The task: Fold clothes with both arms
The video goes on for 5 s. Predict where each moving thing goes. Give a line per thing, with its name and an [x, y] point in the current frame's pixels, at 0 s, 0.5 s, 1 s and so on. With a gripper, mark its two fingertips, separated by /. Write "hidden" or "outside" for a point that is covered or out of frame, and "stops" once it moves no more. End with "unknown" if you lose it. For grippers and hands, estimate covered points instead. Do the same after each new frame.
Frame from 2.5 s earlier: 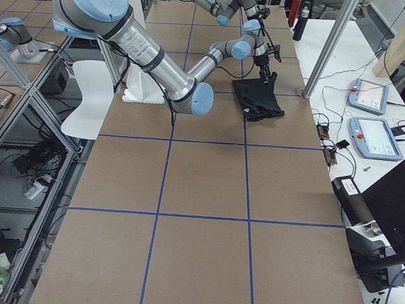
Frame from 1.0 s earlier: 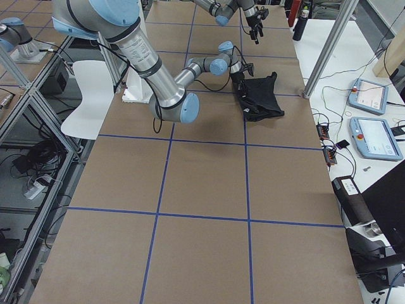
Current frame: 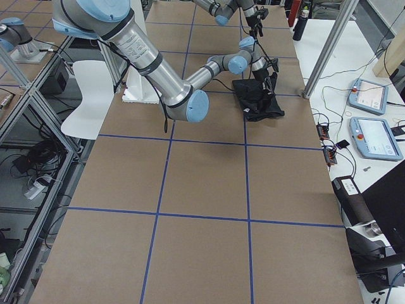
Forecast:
robot's right gripper: [271, 96]/[271, 97] [286, 100]/[286, 100] [290, 98]/[290, 101] [277, 83]/[276, 92] [258, 88]/[258, 93] [252, 94]/[255, 97] [256, 97]/[256, 97] [269, 97]/[269, 97] [272, 93]/[273, 93] [255, 88]/[257, 92] [249, 96]/[251, 98]

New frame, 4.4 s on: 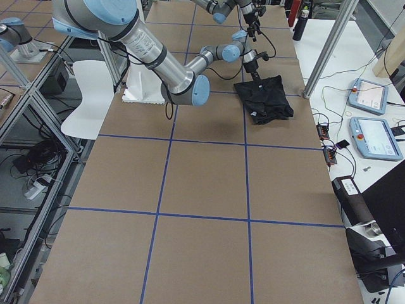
robot's left gripper: [259, 35]/[255, 42] [258, 35]/[254, 41] [258, 35]/[253, 41] [258, 35]/[253, 42] [257, 35]/[253, 42] [258, 35]/[253, 41] [257, 33]/[253, 40] [257, 32]/[252, 39] [255, 29]/[249, 36] [257, 11]/[250, 19] outside/[250, 8]
robot's right gripper: [259, 88]/[261, 91] [249, 95]/[251, 98] [251, 98]/[253, 99] [253, 99]/[253, 99] [261, 96]/[261, 97] [277, 97]/[277, 97] [282, 100]/[282, 100] [286, 91]/[288, 96] [278, 91]/[282, 99] [259, 120]/[265, 132] [240, 151]/[245, 167]

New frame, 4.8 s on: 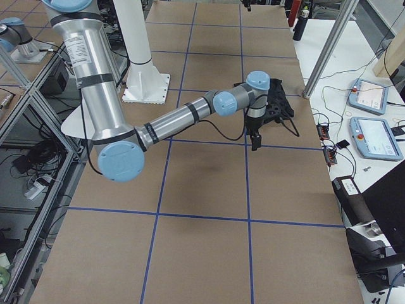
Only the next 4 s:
robot's left gripper: [254, 3]/[249, 11] outside/[249, 0] outside outside/[229, 0] stops
robot's right gripper: [247, 137]/[252, 152] [224, 176]/[229, 195] [204, 196]/[206, 217] [202, 198]/[204, 220] [201, 198]/[203, 220] [205, 186]/[206, 208] stops

